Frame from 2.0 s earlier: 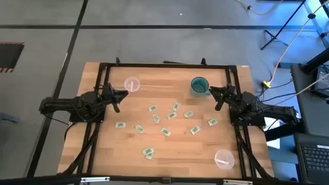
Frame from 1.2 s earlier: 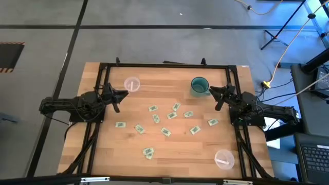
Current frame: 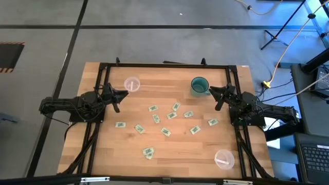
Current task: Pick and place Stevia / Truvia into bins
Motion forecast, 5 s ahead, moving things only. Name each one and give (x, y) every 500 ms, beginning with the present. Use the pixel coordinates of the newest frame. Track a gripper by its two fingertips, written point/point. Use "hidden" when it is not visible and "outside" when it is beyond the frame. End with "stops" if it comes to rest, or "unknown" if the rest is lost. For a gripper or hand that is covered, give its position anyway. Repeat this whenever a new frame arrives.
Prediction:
robot's left gripper: (128, 92)/(128, 93) (128, 92)/(128, 93) (128, 92)/(128, 93) (128, 92)/(128, 93) (128, 92)/(128, 93) (128, 92)/(128, 93) (128, 92)/(128, 93) (128, 93)/(129, 95) (131, 101)/(130, 106) (127, 111)/(127, 115) (118, 120)/(120, 123)

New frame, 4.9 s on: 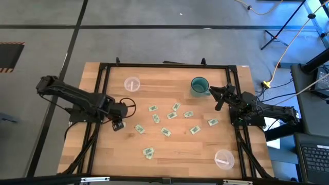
robot's left gripper: (118, 119)/(120, 123) (116, 122)/(117, 125) (117, 123)/(118, 125) (117, 124)/(118, 125) (118, 124)/(118, 124) (124, 117)/(124, 117) (128, 86)/(128, 86) (130, 82)/(130, 82) (129, 83)/(130, 84) (137, 83)/(138, 84) (154, 99)/(154, 102)

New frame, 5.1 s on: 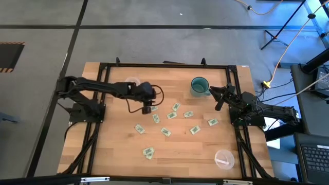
robot's left gripper: (154, 99)/(155, 102) (155, 106)/(155, 108) (155, 108)/(155, 110) (152, 107)/(152, 107) (140, 89)/(141, 89) (133, 82)/(133, 82) (132, 82)/(133, 82) (130, 78)/(132, 80) (137, 76)/(138, 78) (141, 76)/(142, 78) (142, 78)/(143, 80)
robot's right gripper: (209, 89)/(210, 87) (209, 89)/(210, 87) (209, 89)/(210, 87) (209, 89)/(210, 87) (209, 89)/(210, 87) (209, 89)/(210, 87) (209, 89)/(210, 87) (209, 90)/(210, 88) (203, 92)/(204, 89) (209, 115)/(211, 113) (213, 122)/(216, 121)

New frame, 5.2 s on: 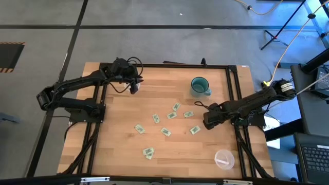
robot's left gripper: (142, 78)/(143, 81) (142, 78)/(143, 81) (142, 78)/(143, 80) (142, 78)/(143, 80) (142, 78)/(143, 80) (143, 78)/(143, 80) (143, 78)/(143, 80) (143, 77)/(144, 80) (146, 79)/(146, 82) (144, 104)/(143, 107) (143, 112)/(141, 115)
robot's right gripper: (214, 122)/(217, 121) (215, 122)/(216, 122) (212, 122)/(212, 122) (224, 147)/(224, 147) (223, 158)/(223, 158) (222, 159)/(222, 159) (221, 159)/(222, 159) (226, 159)/(230, 158) (215, 132)/(219, 130) (201, 123)/(204, 120) (197, 127)/(199, 125)

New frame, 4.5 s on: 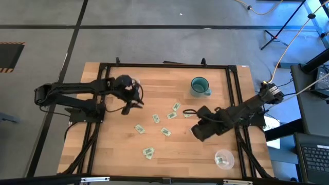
green and white sweetener packet: (195, 130) hidden hidden hidden hidden hidden hidden hidden hidden (221, 161) (221, 161)
robot's left gripper: (144, 105)/(142, 108) (143, 112)/(141, 115) (143, 113)/(141, 116) (143, 113)/(141, 116) (142, 113)/(141, 116) (143, 112)/(141, 115) (143, 112)/(141, 115) (144, 110)/(143, 114) (145, 108)/(144, 112) (136, 117)/(135, 120) (138, 124)/(136, 127)
robot's right gripper: (200, 123)/(203, 120) (196, 127)/(199, 125) (198, 129)/(199, 128) (199, 129)/(200, 128) (200, 129)/(200, 129) (211, 147)/(211, 147) (227, 159)/(227, 159) (224, 160)/(224, 160) (224, 161)/(226, 160) (218, 135)/(220, 134) (197, 123)/(198, 122)

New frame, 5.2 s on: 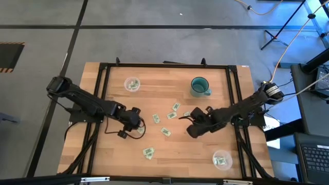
green and white sweetener packet: (139, 129) (140, 129) (141, 129) (141, 124) (138, 101) hidden hidden hidden hidden hidden (134, 84)
robot's left gripper: (138, 126)/(136, 129) (138, 126)/(136, 129) (137, 127)/(137, 128) (136, 126)/(136, 126) (134, 105)/(134, 105) (131, 85)/(131, 85) (132, 86)/(132, 86) (131, 81)/(132, 84) (142, 91)/(142, 94) (144, 97)/(144, 100) (145, 113)/(144, 116)
robot's right gripper: (194, 121)/(195, 119) (193, 120)/(194, 119) (193, 120)/(194, 119) (193, 120)/(194, 119) (193, 121)/(194, 119) (192, 121)/(194, 119) (192, 121)/(194, 119) (190, 116)/(192, 115) (184, 116)/(185, 114) (181, 119)/(183, 115) (186, 117)/(188, 113)

